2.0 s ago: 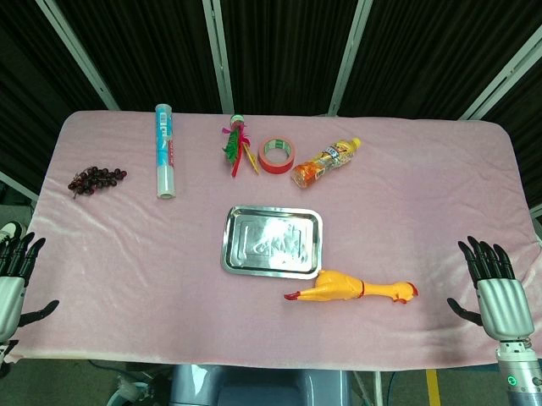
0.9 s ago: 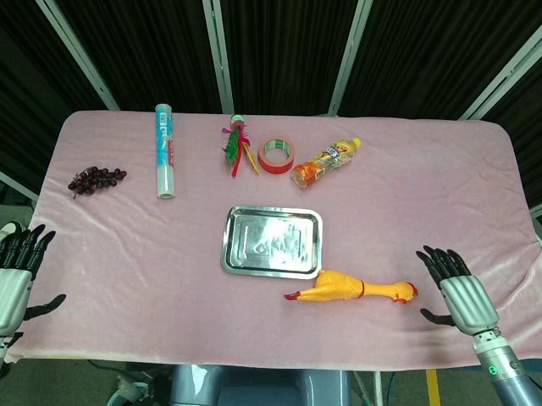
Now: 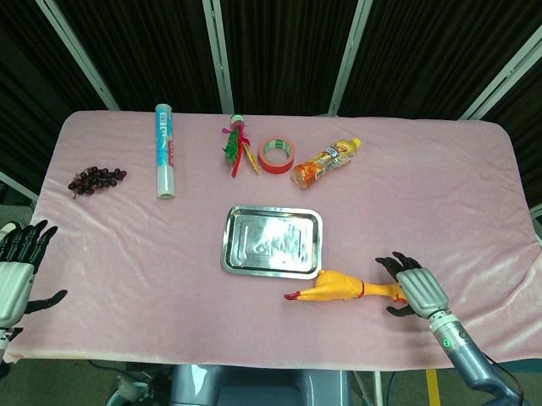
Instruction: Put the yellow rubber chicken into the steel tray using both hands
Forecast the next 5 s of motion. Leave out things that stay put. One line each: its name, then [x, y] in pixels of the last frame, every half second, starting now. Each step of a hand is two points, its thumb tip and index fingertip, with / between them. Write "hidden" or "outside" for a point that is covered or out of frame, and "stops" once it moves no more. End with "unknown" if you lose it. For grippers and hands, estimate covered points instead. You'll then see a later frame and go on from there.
yellow rubber chicken: [349, 288] [349, 288] [349, 288] [344, 284] [341, 282] [340, 277] [332, 270] [324, 270] [315, 273] [309, 273] [309, 272]
left robot hand: [66, 291]/[57, 228] [67, 293]/[58, 228] [70, 293]/[62, 229] [72, 293]/[65, 230] [103, 289]/[103, 225] [159, 288]/[169, 226] [213, 289]/[230, 230] [255, 286]/[275, 229] [287, 286]/[305, 234] [298, 276]/[309, 250] [303, 271]/[310, 253]
right robot hand: [387, 308]/[376, 260] [377, 299]/[368, 264] [378, 296]/[371, 272] [372, 295]/[372, 280] [373, 294]/[374, 281] [373, 289]/[374, 276] [365, 283]/[366, 270] [355, 283]/[356, 269] [348, 286]/[349, 272] [342, 290]/[343, 275] [340, 291]/[341, 276]

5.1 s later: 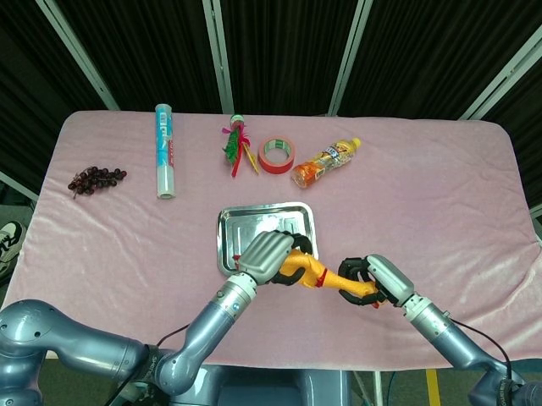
yellow rubber chicken: [309, 271] [311, 271] [310, 268] [311, 268] [312, 267] [313, 265] [313, 265] [313, 265] [314, 265] [315, 266] [319, 262]
left robot hand: [303, 270]/[310, 253] [302, 282]/[314, 229] [302, 276]/[311, 233] [304, 271]/[306, 249] [304, 271]/[312, 226] [303, 270]/[312, 219] [300, 276]/[310, 222] [299, 277]/[309, 223] [301, 271]/[306, 243] [299, 277]/[308, 223] [292, 276]/[303, 210]
right robot hand: [340, 291]/[341, 276] [342, 288]/[344, 273] [341, 287]/[343, 272] [342, 287]/[344, 272] [343, 285]/[345, 271] [344, 284]/[345, 269] [344, 281]/[347, 267] [345, 281]/[347, 266] [345, 281]/[347, 267] [346, 282]/[348, 267] [349, 278]/[351, 264]

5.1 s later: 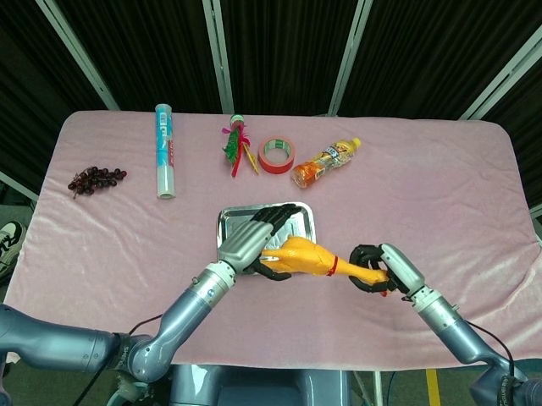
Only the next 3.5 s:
yellow rubber chicken: [320, 261] [311, 249] [281, 246] [266, 244] [267, 245] [270, 243] stops
left robot hand: [290, 275]/[302, 208] [242, 263]/[248, 194] [200, 259]/[200, 189] [186, 261]/[184, 193] [184, 261]/[182, 194] [182, 259]/[179, 191] [170, 253]/[165, 186] [115, 252]/[98, 188]
right robot hand: [350, 277]/[352, 263] [341, 266]/[343, 252] [313, 257]/[314, 244] [296, 252]/[297, 239] [297, 253]/[296, 238] [301, 253]/[300, 228] [313, 248]/[310, 191] [389, 230]/[392, 185]

